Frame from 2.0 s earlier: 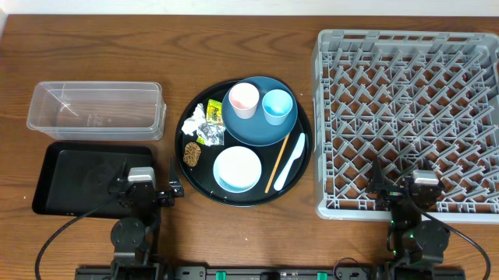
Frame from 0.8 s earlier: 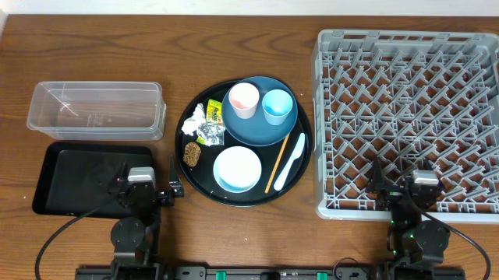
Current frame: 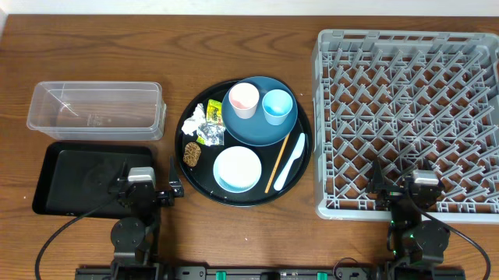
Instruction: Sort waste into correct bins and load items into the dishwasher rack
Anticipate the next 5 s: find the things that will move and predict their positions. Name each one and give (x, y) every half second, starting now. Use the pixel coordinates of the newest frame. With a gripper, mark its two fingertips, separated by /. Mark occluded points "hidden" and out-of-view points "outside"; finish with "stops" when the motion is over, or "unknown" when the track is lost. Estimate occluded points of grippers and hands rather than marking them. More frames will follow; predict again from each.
left gripper: (126, 159)/(172, 158) (126, 159)/(172, 158) (126, 159)/(172, 158) (138, 157)/(185, 160) (148, 142)/(189, 156) (156, 124)/(190, 151) (186, 109)/(209, 146) (200, 109)/(219, 137) (204, 113)/(216, 136) (206, 119)/(213, 132) (205, 117)/(210, 124)

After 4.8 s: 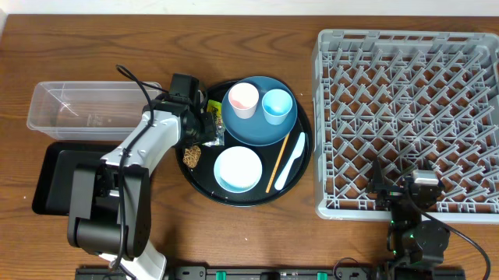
yellow and silver foil wrapper: (211, 125) (210, 109) (163, 93) (100, 89) (81, 103) (112, 121) stops
left gripper: (207, 122)/(211, 129) (204, 109)/(209, 117) (161, 96)/(166, 104) (104, 92)/(109, 98) (74, 94)/(83, 102) (71, 87)/(91, 101) (66, 72)/(90, 78) (164, 91)/(187, 118) (173, 95)/(198, 123) (183, 99)/(209, 129) (193, 105)/(219, 135)

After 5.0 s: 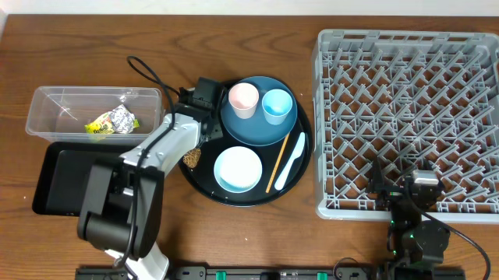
crumpled white napkin: hidden hidden hidden (173, 68) hidden (146, 124) (145, 122) stops
left gripper: (193, 105)/(219, 135) (199, 113)/(213, 128) (190, 100)/(197, 108) (159, 90)/(166, 97) (135, 103)/(146, 114) (134, 93)/(154, 113) (161, 121)/(185, 138) (183, 144)/(209, 158) (183, 147)/(210, 158) stops

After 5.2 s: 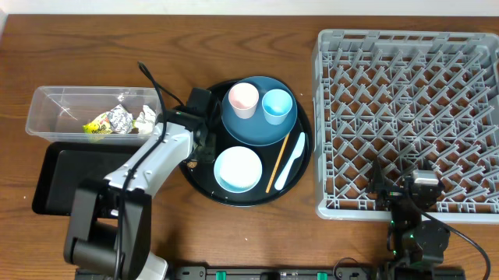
brown food scrap: (192, 156) (192, 156) (192, 156) (193, 156) hidden hidden hidden (65, 200) (61, 204) hidden (60, 204)
left gripper: (185, 151)/(211, 159) (185, 151)/(210, 159) (187, 152)/(204, 157) (177, 151)/(191, 155) (150, 146)/(164, 151) (112, 147)/(126, 151) (61, 168)/(72, 175) (56, 183)/(69, 191) (58, 167)/(76, 178) (94, 140)/(111, 162) (198, 140)/(219, 159)

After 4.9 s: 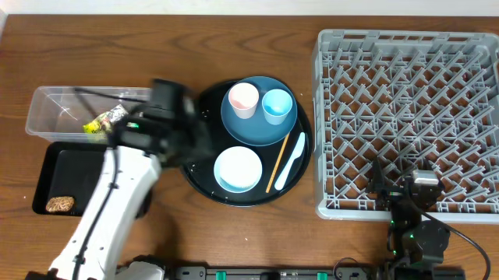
left gripper: (184, 135)/(206, 156) (254, 161)/(272, 174) (262, 164)/(278, 176) (265, 165)/(281, 177) stops

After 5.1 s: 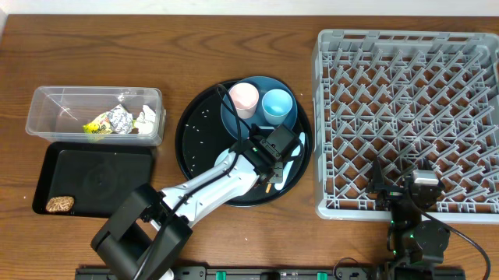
pale blue bowl: (238, 169) (238, 169) (238, 169) (238, 169) (238, 169) (237, 168) (237, 168) (236, 167) (235, 167) (235, 164) (218, 166)
left gripper: (265, 167)/(279, 179) (265, 167)/(279, 179) (265, 167)/(279, 179) (264, 167)/(278, 179) (263, 167)/(277, 179) (262, 167)/(276, 179) (260, 167)/(276, 179) (259, 167)/(275, 179) (259, 167)/(273, 179) (256, 167)/(271, 179) (238, 166)/(256, 177)

